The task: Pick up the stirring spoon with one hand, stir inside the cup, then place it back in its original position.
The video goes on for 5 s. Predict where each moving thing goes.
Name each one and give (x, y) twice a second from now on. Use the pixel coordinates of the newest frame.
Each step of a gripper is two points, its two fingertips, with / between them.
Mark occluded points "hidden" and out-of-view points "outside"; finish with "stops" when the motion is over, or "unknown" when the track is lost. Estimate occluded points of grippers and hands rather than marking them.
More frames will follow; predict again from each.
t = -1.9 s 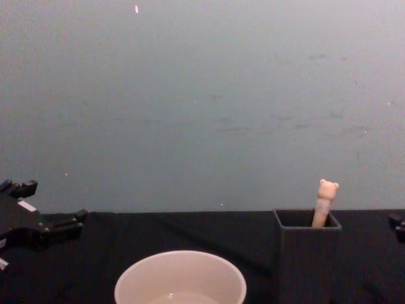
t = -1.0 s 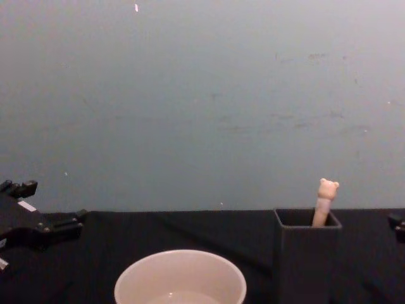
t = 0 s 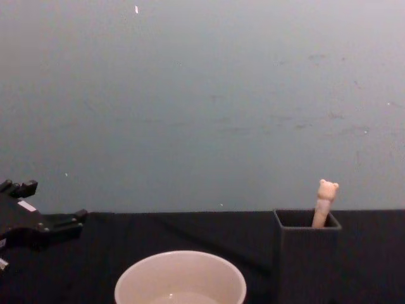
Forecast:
spoon with pink bear handle: (314, 242) (314, 242) (314, 242) (314, 242) (314, 242) (315, 241) (316, 241) (317, 239) (317, 233) (318, 227) (321, 188)
right gripper: outside (380, 210)/(404, 195) (341, 197)/(380, 184) (318, 189)/(357, 182) (311, 198)/(349, 189) (315, 197)/(347, 190) (319, 196)/(345, 191) (323, 194)/(343, 190) (325, 186)/(344, 183) (327, 177)/(344, 175) (334, 136)/(349, 137)

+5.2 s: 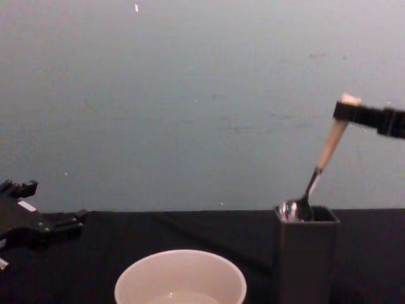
spoon with pink bear handle: (322, 164) (293, 120) (257, 177) (221, 233) (187, 268) (172, 264) (193, 247) (209, 255) (191, 267) (179, 248) (215, 248)
right gripper: (339, 111)/(352, 113) (314, 63)/(328, 66) (271, 120)/(286, 118) (228, 177)/(244, 171) (187, 214)/(205, 204) (166, 213)/(184, 204) (190, 195)/(206, 189) (209, 202)/(225, 195) (192, 213)/(209, 204) (175, 198)/(191, 191) (211, 196)/(227, 189)

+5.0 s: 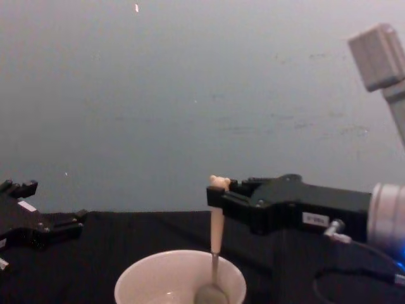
spoon with pink bear handle: (215, 248) (203, 273) (168, 257) (196, 240) (212, 233) (216, 226) (249, 178) (294, 136) (324, 141) (320, 180) (313, 219)
right gripper: (211, 196)/(227, 189) (200, 221)/(217, 211) (163, 206)/(181, 198) (191, 189)/(207, 183) (211, 179)/(227, 175) (218, 167)/(234, 165) (258, 119)/(274, 120) (309, 77)/(324, 80) (340, 82)/(355, 84) (331, 124)/(347, 125) (318, 167)/(334, 167)

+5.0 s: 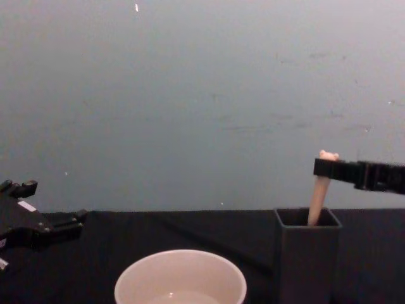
spoon with pink bear handle: (313, 219) (314, 237) stops
right gripper: (318, 167)/(334, 167) (315, 191)/(330, 189) (314, 193)/(330, 191) (308, 193)/(335, 191) (301, 193)/(340, 189) (313, 162)/(357, 160) (346, 153)/(392, 148) (367, 216)/(404, 202) (369, 234)/(404, 217) stops

